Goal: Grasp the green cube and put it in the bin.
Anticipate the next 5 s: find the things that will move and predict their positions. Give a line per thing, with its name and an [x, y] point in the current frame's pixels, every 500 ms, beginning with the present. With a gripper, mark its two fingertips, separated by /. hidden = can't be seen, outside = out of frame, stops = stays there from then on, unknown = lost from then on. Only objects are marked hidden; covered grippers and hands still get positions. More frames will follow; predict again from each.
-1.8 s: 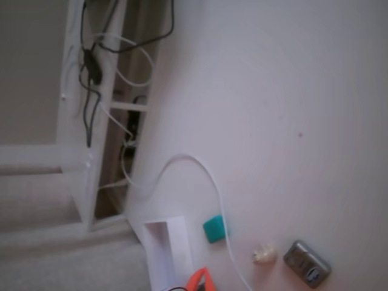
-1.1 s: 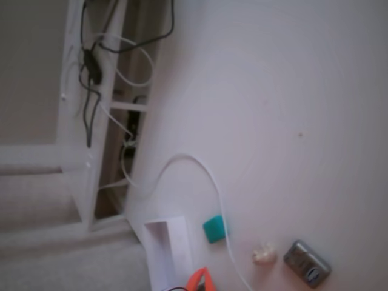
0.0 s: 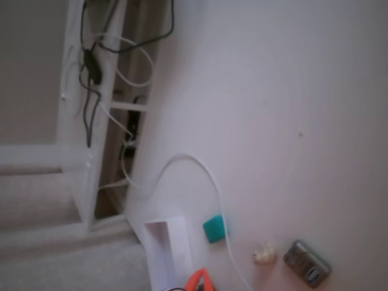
green cube: [215, 229] [215, 229] [215, 229] [215, 229] [215, 229] [215, 229] [215, 227] [190, 201] [184, 195] [180, 189] [180, 189]
orange gripper: [202, 270]/[205, 269] [202, 249]/[210, 260] [201, 228]/[214, 251] [203, 213]/[219, 244] [207, 206]/[226, 240] [210, 211]/[226, 241] [211, 215]/[224, 238] [179, 211]/[181, 213] [151, 209]/[173, 214] [133, 201]/[170, 209] [154, 184]/[189, 194]

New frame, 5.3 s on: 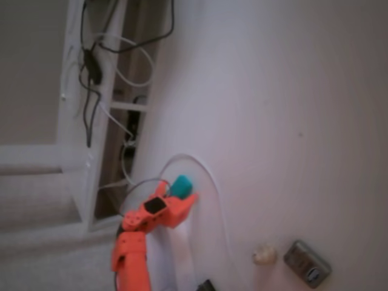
green cube: [180, 189] [182, 190] [187, 204] [183, 203] [156, 213] [141, 243] [172, 261] stops
orange gripper: [165, 181]/[197, 194] [173, 186]/[197, 195] [187, 195]/[200, 198] [183, 192]/[194, 194] [154, 203]/[165, 201] [127, 233]/[140, 226] [131, 247]/[152, 234] [101, 259]/[132, 245] [120, 285]/[148, 271] [173, 269]/[186, 266] [199, 270]/[206, 268]

